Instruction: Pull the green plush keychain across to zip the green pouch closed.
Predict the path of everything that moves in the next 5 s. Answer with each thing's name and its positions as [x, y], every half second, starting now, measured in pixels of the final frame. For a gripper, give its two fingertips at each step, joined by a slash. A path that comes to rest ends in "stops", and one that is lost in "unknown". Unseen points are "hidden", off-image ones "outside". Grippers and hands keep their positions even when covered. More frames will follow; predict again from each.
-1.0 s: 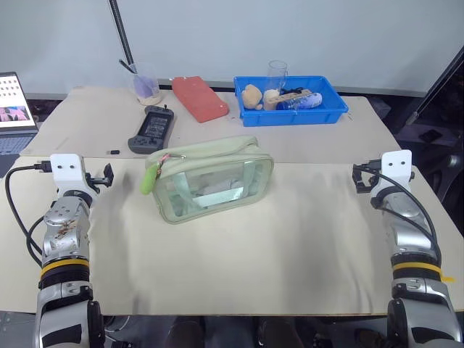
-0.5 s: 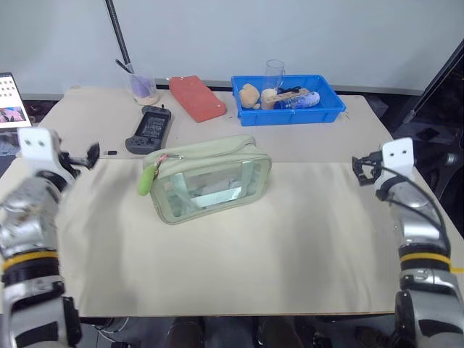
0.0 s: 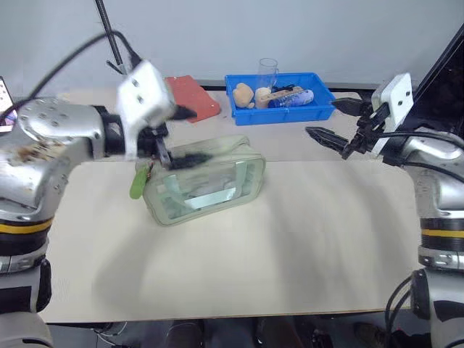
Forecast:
green zippered pouch: [211, 178] [211, 178] [224, 175] [236, 178] [233, 176] [233, 176] stops
green plush keychain: [149, 178] [149, 178] [157, 168] [167, 161] [166, 160] [165, 159] [167, 154] [170, 144] [202, 143] [204, 143] [206, 144]
left gripper: [212, 156]/[197, 115] [208, 178]/[204, 154] [218, 168]/[216, 160] [232, 175]/[232, 161] [254, 193]/[259, 148] [247, 190]/[247, 141] [220, 167]/[216, 133] [191, 151]/[189, 137] [201, 150]/[198, 144] [201, 172]/[190, 139] [182, 179]/[160, 150]
right gripper: [304, 129]/[330, 102] [263, 161]/[280, 125] [269, 158]/[287, 121] [278, 165]/[294, 128] [289, 179]/[302, 148] [288, 173]/[293, 164] [287, 171]/[289, 167] [286, 172]/[288, 167] [283, 172]/[286, 168] [283, 173]/[286, 170] [283, 171]/[287, 163]

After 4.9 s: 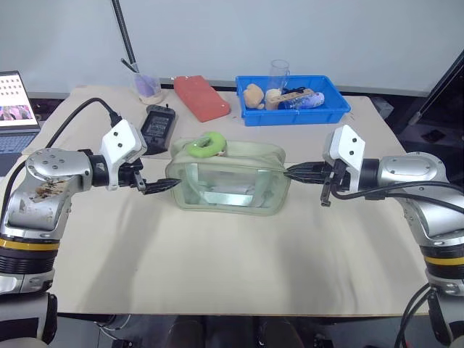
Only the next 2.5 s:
green plush keychain: [206, 144] [206, 144] [208, 143] [210, 144] [248, 123] [307, 158]
left gripper: [182, 181]/[158, 148] [180, 171]/[170, 158] [182, 167]/[177, 162] [183, 167]/[179, 162] [186, 166]/[181, 161] [186, 164]/[182, 159]
right gripper: [283, 173]/[286, 170] [284, 161]/[293, 139] [230, 161]/[240, 125] [195, 155]/[200, 137] [238, 122]/[242, 114] [301, 155]/[303, 148]

